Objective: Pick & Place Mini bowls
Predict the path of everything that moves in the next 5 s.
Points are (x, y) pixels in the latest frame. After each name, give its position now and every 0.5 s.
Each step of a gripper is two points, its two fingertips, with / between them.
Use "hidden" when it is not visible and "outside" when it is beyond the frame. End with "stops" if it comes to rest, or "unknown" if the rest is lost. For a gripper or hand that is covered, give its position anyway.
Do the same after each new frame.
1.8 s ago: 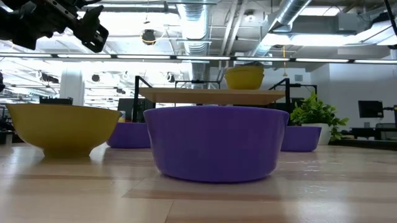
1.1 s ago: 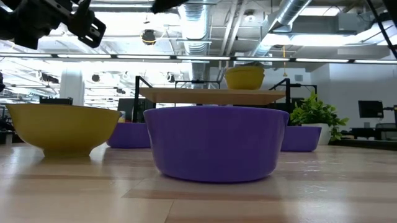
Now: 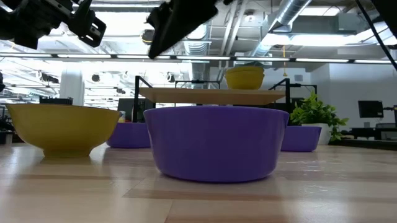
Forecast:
robot's left gripper: outside outside (96, 2)/outside (107, 21)/outside (108, 22)/outside (109, 20)/outside (116, 25)/outside (117, 26)/outside (118, 33)/(102, 3) (124, 51)/(111, 18) (118, 79)/(108, 48)
robot's right gripper: (166, 45)/(155, 54) (140, 35)/(126, 39) (162, 35)/(158, 39) outside outside outside (253, 6)/(253, 6) outside outside outside (321, 0)/(321, 0)

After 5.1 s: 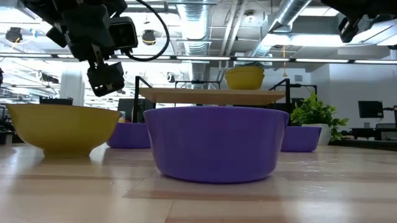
robot's left gripper: (118, 79)/(108, 47) (120, 76)/(110, 45) (102, 87)/(90, 68) (80, 108)/(58, 93) (97, 96)/(78, 81) (86, 96)/(68, 79) (101, 82)/(86, 64) (105, 81)/(92, 62) (119, 73)/(108, 50) (121, 74)/(111, 50) (117, 71)/(105, 30)
robot's right gripper: (321, 0)/(321, 0) (321, 0)/(321, 0) (321, 1)/(321, 1) (321, 3)/(321, 3) (321, 8)/(321, 8) stops

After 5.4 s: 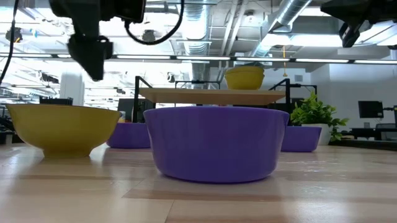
yellow bowl: (65, 129) (65, 129) (65, 129) (65, 129) (65, 129) (65, 128) (67, 126) (69, 122) (68, 113) (58, 101) (79, 83)
robot's left gripper: (95, 79)/(86, 40) (74, 98)/(65, 69) (55, 124)/(41, 105) (59, 124)/(42, 104) (64, 124)/(50, 106) (65, 127)/(54, 117) (54, 144)/(45, 142) (63, 122)/(62, 121) (64, 115)/(63, 115) (48, 89)/(47, 88) (64, 54)/(64, 53)
robot's right gripper: (321, 9)/(321, 9) (321, 12)/(321, 12) (321, 12)/(321, 12) (321, 12)/(321, 12) (321, 12)/(321, 12) (321, 12)/(321, 12) (321, 12)/(321, 12) (321, 12)/(321, 12) (321, 12)/(321, 12) (321, 12)/(321, 12) outside

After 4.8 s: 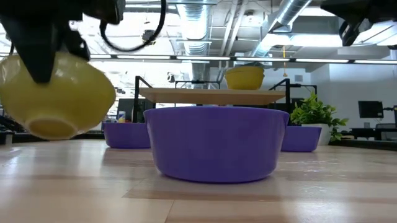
yellow bowl: (55, 95) (115, 64) (175, 32) (213, 13) (210, 9) (197, 15) (195, 14) (190, 22) (185, 29) stops
robot's left gripper: (45, 79)/(44, 78) (100, 30)/(99, 29) outside (210, 3)/(209, 2) (191, 15)/(190, 15) (179, 20)/(178, 20) (167, 16)/(166, 16) (156, 29)/(155, 29) stops
robot's right gripper: (321, 6)/(321, 6) outside outside outside outside outside (257, 21)/(257, 21) (245, 19)/(243, 18) (236, 13)/(230, 10) (231, 25)/(224, 22) (228, 29)/(222, 25)

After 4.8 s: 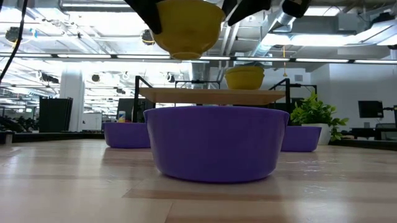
yellow bowl: (187, 28) (189, 28) (190, 28) (190, 26) (190, 24) (193, 27) (196, 30) (198, 32) stops
robot's left gripper: (157, 31)/(156, 31) (159, 30)/(158, 30) (159, 30)/(158, 30) (162, 28)/(161, 28) (164, 27)/(163, 27) (167, 28)/(166, 28) (175, 33)/(173, 33) (174, 37)/(174, 37) (176, 39)/(175, 39) stops
robot's right gripper: (230, 24)/(223, 21) (225, 32)/(218, 29) (223, 32)/(221, 31) (223, 30)/(219, 28) (223, 27)/(222, 27) (226, 30)/(226, 30) (233, 36)/(233, 36) (231, 34)/(231, 34) (231, 41)/(225, 39) (230, 39)/(227, 38) (229, 40)/(229, 40)

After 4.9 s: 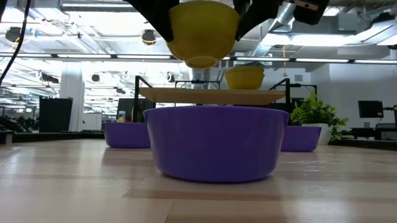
yellow bowl: (202, 34) (197, 27) (197, 23) (200, 22) (200, 30) (200, 38) (206, 60) (211, 72) (208, 64) (206, 57) (207, 46)
robot's left gripper: (178, 39)/(175, 39) (192, 32)/(185, 34) (196, 26)/(183, 29) (200, 25)/(184, 32) (198, 31)/(179, 36) (201, 37)/(184, 40) (187, 47)/(169, 48) (171, 11)/(157, 6) (144, 38)/(130, 34) (120, 35)/(109, 27) (111, 49)/(100, 41)
robot's right gripper: (229, 39)/(228, 39) (222, 37)/(222, 37) (225, 39)/(225, 39) (228, 42)/(228, 42) (228, 54)/(228, 54) (228, 59)/(228, 59) (235, 68)/(235, 68) (234, 73)/(234, 73) (228, 72)/(228, 72) (229, 68)/(229, 68) (230, 45)/(230, 45)

